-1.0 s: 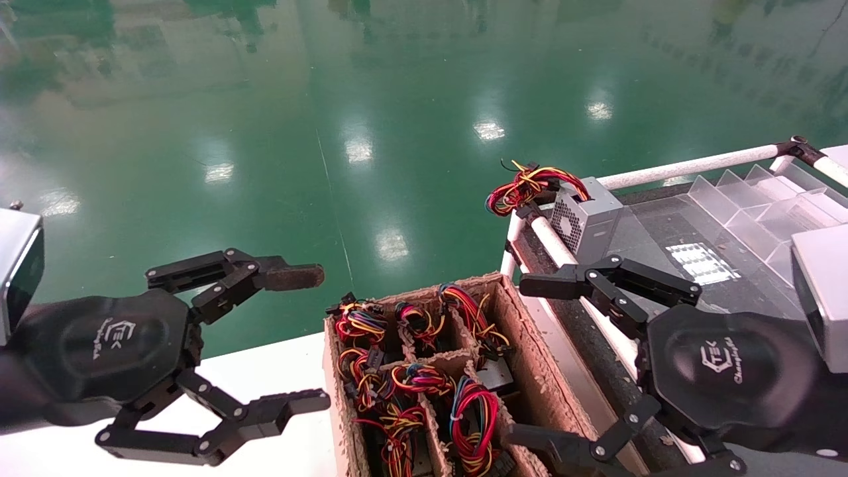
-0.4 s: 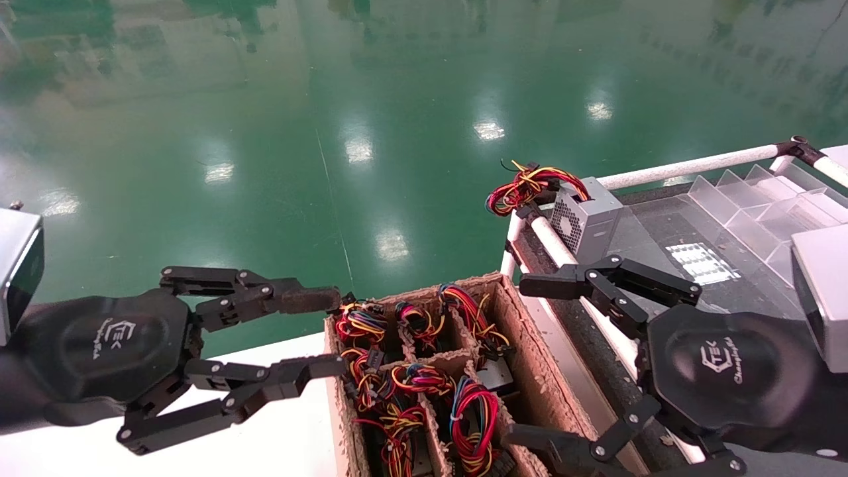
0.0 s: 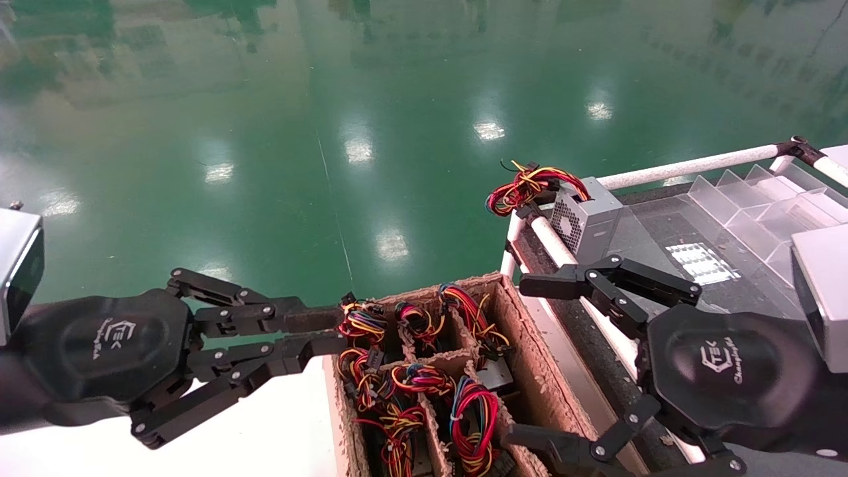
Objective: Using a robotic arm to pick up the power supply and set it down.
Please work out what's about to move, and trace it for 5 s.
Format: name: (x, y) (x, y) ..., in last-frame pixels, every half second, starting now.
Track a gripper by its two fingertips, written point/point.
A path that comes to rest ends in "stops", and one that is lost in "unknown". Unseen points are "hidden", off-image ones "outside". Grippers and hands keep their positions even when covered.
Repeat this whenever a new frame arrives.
grey power supply with cables: (482, 350) (482, 350) (482, 350) (482, 350) (482, 350) (482, 350) (482, 350) (482, 341) (496, 290) (585, 202) (674, 113)
robot's left gripper: (249, 327)/(251, 296) (251, 315)/(252, 307) (250, 321)/(252, 301) (241, 346)/(247, 280) (224, 371)/(236, 264) (216, 380)/(231, 259) stops
robot's right gripper: (492, 443)/(499, 319) (492, 443)/(499, 319) (482, 406)/(496, 302) (453, 334)/(477, 276) (431, 324)/(458, 280) (434, 325)/(456, 291) (437, 319)/(449, 302) (446, 294)/(450, 289) (480, 190)/(482, 186) outside outside

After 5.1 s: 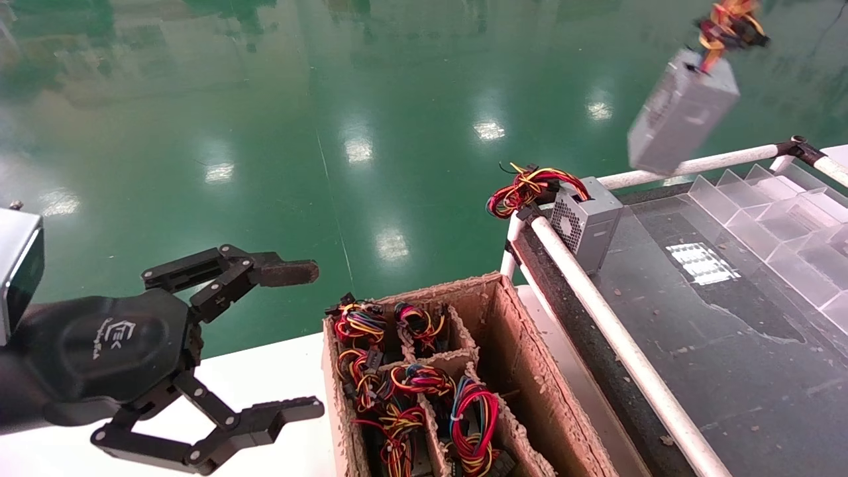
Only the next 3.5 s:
grey power supply with cables: (692, 95) (666, 148) (639, 189) (617, 189) stops
robot's right gripper: outside (707, 58)/(711, 56) (630, 89)/(634, 87) (582, 104)/(585, 101) (571, 113)/(575, 110) (592, 108)/(605, 100) (631, 53)/(665, 41) (618, 63)/(662, 39)

